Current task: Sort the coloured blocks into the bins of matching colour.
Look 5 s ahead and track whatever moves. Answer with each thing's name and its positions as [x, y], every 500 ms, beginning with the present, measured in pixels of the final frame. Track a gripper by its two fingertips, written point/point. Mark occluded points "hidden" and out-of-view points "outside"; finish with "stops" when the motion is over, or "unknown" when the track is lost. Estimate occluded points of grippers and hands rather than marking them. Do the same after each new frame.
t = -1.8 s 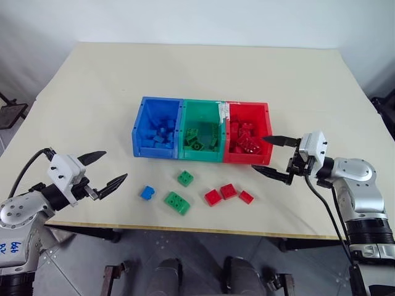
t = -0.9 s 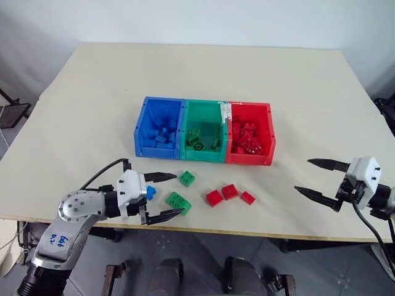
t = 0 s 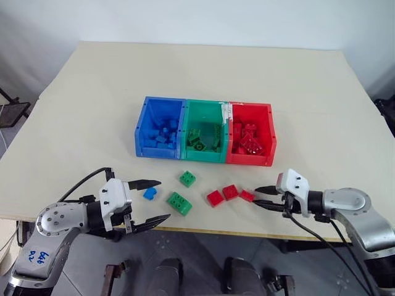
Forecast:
small red block: [247, 196] [244, 193] [240, 193] [238, 193] [238, 193] [243, 187] [250, 150] [244, 131] stops
square red block: [230, 192] [230, 192] [227, 192] [226, 192] [226, 192] [225, 191] [224, 191] [222, 191] stops
left gripper: [162, 183]/[171, 215] [162, 179]/[172, 211] [165, 180]/[173, 213] [167, 180]/[175, 212] [169, 179]/[176, 212] [170, 179]/[177, 212] [157, 172]/[168, 202] [141, 166]/[157, 193] [168, 167]/[178, 198] [160, 175]/[171, 205] [149, 180]/[162, 210]
right gripper: [254, 190]/[252, 201] [251, 194]/[251, 197] [242, 190]/[240, 199] [243, 186]/[238, 205] [239, 183]/[234, 208] [241, 179]/[237, 197] [251, 146]/[244, 154] [256, 119]/[246, 133] [278, 158]/[270, 183] [247, 173]/[246, 199] [217, 184]/[220, 202]

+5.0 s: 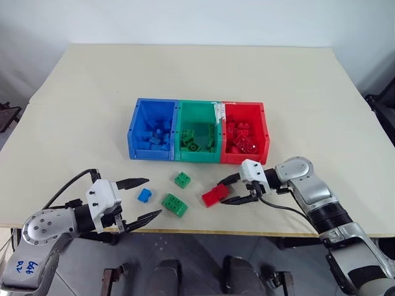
square red block: [220, 192] [236, 171] [245, 152] [253, 133] [252, 129] [253, 129] [254, 129] hidden hidden hidden hidden
square red block: [210, 199] [201, 200] [203, 201] [204, 201] [202, 201] [202, 201] [203, 198] [227, 149] [242, 123] [241, 127] [241, 127]
left gripper: [149, 180]/[162, 210] [156, 172]/[169, 202] [160, 168]/[172, 199] [164, 165]/[176, 196] [162, 174]/[173, 203] [148, 183]/[161, 213] [144, 184]/[158, 214] [152, 160]/[168, 189] [152, 151]/[169, 178] [155, 164]/[167, 191] [167, 179]/[170, 208]
right gripper: [217, 184]/[220, 202] [241, 165]/[236, 179] [259, 156]/[252, 175] [277, 147]/[267, 170] [262, 165]/[259, 192] [223, 180]/[224, 208] [204, 188]/[204, 208] [232, 145]/[225, 157] [254, 109]/[240, 127] [254, 120]/[242, 145] [252, 146]/[245, 174]

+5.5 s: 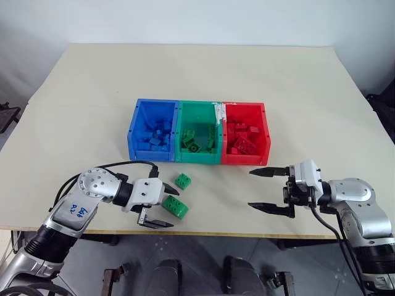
long green block: [175, 207] [180, 207] [190, 138] [195, 124] [198, 128] [202, 128] [202, 128] [203, 127] [204, 127] [201, 126] [200, 125]
square green block: [183, 181] [184, 181] [185, 180] [183, 180] [180, 181] [182, 181] [182, 181] [186, 164] [194, 142] [198, 136] [198, 136]
left gripper: [180, 194]/[174, 226] [181, 199]/[178, 216] [184, 135]/[191, 148] [160, 128]/[172, 146] [129, 140]/[145, 163] [142, 160]/[156, 184] [174, 166]/[189, 187] [185, 154]/[198, 171] [194, 127]/[205, 145] [158, 123]/[176, 146] [109, 157]/[129, 180]
right gripper: [249, 172]/[248, 203] [250, 175]/[247, 205] [263, 153]/[251, 180] [264, 144]/[249, 170] [260, 139]/[246, 166] [253, 156]/[245, 185] [257, 162]/[248, 192] [263, 158]/[251, 187] [275, 148]/[257, 174] [273, 142]/[255, 167] [249, 149]/[239, 178]

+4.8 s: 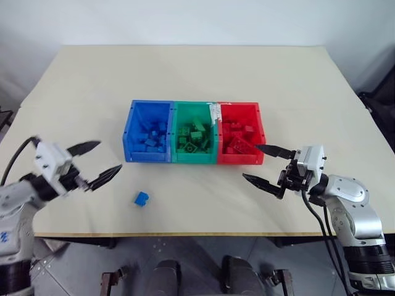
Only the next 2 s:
small blue block: [141, 199] [144, 197] [142, 195] [137, 172] [144, 121]
left gripper: [101, 142]/[122, 165] [122, 179]/[139, 204] [138, 184]/[155, 199] [141, 166]/[149, 171] [146, 113]/[155, 118]
right gripper: [254, 146]/[242, 173] [241, 154]/[236, 184] [243, 159]/[238, 189] [251, 155]/[243, 184] [274, 136]/[255, 162]

